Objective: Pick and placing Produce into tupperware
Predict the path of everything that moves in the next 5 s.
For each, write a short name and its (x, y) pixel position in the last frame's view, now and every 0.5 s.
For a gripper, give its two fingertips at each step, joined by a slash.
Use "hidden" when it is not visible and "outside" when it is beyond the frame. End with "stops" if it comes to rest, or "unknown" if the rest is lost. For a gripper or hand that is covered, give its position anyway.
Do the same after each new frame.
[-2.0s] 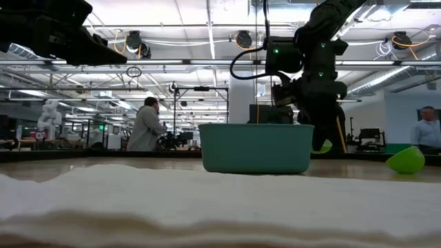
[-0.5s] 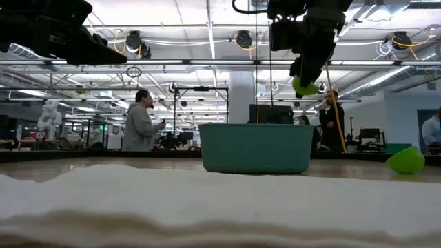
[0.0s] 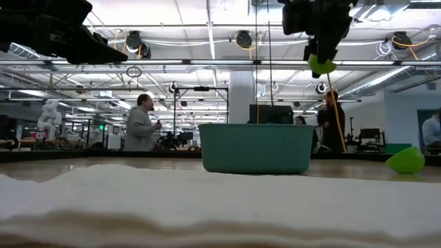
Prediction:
green toy fruit half: (321, 64) (330, 43) (324, 42) (309, 52) (288, 54) (278, 68) (274, 80) (269, 80) (269, 78) (270, 101) (272, 116)
robot's right gripper: (320, 70)/(317, 82) (331, 49)/(325, 63) (324, 47)/(319, 62) (309, 60)/(304, 73) (289, 61)/(284, 74) (275, 71)/(269, 83) (277, 92)/(267, 104) (276, 80)/(263, 97) (269, 83)/(255, 98) (273, 110)/(260, 121) (278, 127)/(263, 137)

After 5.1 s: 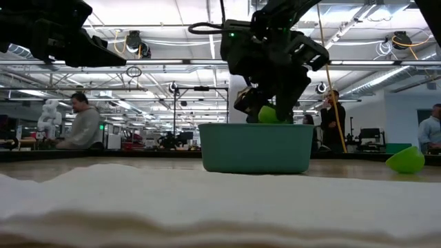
green toy fruit half: (272, 118) (272, 124) (276, 128) hidden hidden hidden hidden hidden hidden hidden hidden
teal plastic container: (256, 148) (256, 148) (256, 148) (256, 148) (256, 148) (256, 148) (262, 148) (262, 148) (270, 148) stops
robot's right gripper: (276, 128)/(261, 138) (275, 133)/(262, 141) (281, 138)/(264, 144) (285, 150)/(266, 152) (278, 149)/(260, 151) (274, 150)/(256, 151) (283, 161)/(264, 161) (277, 159)/(259, 159) (284, 172)/(263, 170) (282, 172)/(259, 170) (282, 173)/(259, 170)

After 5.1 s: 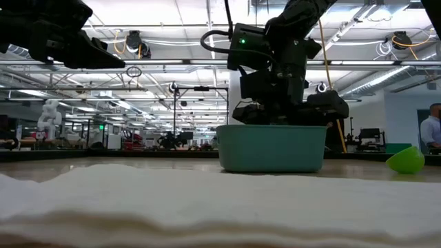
robot's right gripper: (282, 173)/(259, 170) (280, 171)/(256, 167) (279, 169)/(254, 165) (274, 152)/(251, 148) (264, 128)/(246, 126) (255, 128)/(254, 128) (265, 120)/(265, 120) (286, 65)/(286, 65) (321, 61)/(321, 61) (339, 80)/(339, 80) (354, 96)/(354, 96)

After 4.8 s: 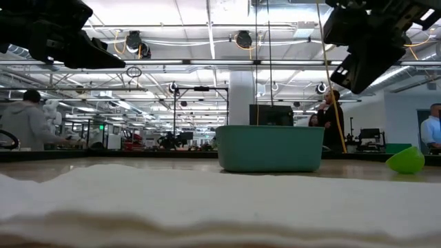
robot's right gripper: (353, 95)/(353, 95) (351, 93)/(351, 93) (372, 108)/(372, 108) (400, 98)/(400, 98) (416, 113)/(416, 113) (390, 90)/(390, 90) (392, 96)/(390, 97) (390, 85)/(373, 103) (408, 128)/(389, 140) (415, 154)/(395, 163) (421, 169)/(400, 175)

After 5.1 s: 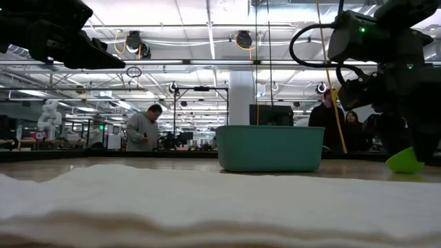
green toy fruit half: (406, 161) (405, 160) (404, 160) (396, 146) (376, 111) (358, 81) (340, 62) (322, 75) (303, 89) (289, 107) (282, 116)
robot's right gripper: (417, 169)/(397, 176) (414, 177)/(395, 181) (413, 178)/(395, 181) (404, 165)/(388, 171) (386, 124)/(372, 135) (365, 86)/(353, 101) (348, 60)/(339, 77) (347, 59)/(338, 76) (318, 86)/(310, 98) (286, 113)/(280, 120) (284, 128)/(277, 134)

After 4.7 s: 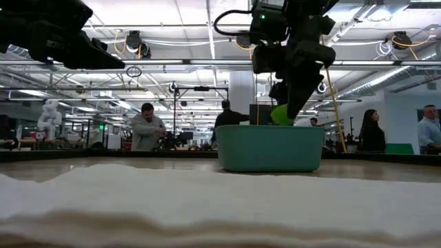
green toy fruit half: (284, 115) (281, 116) (278, 114) (279, 120) (284, 131) (283, 133) (282, 130) (282, 129) (283, 130) hidden hidden
teal plastic container: (269, 148) (269, 148) (269, 148) (269, 148) (269, 148) (269, 148) (269, 148) (269, 148) (271, 148) (276, 148) (281, 148)
robot's right gripper: (287, 123)/(280, 130) (285, 127)/(274, 132) (283, 125)/(267, 128) (285, 131)/(269, 134) (288, 142)/(271, 144) (285, 143)/(268, 144) (284, 139)/(268, 143) (284, 140)/(268, 143) (282, 143)/(268, 145) (285, 155)/(271, 155) (297, 168)/(280, 166)

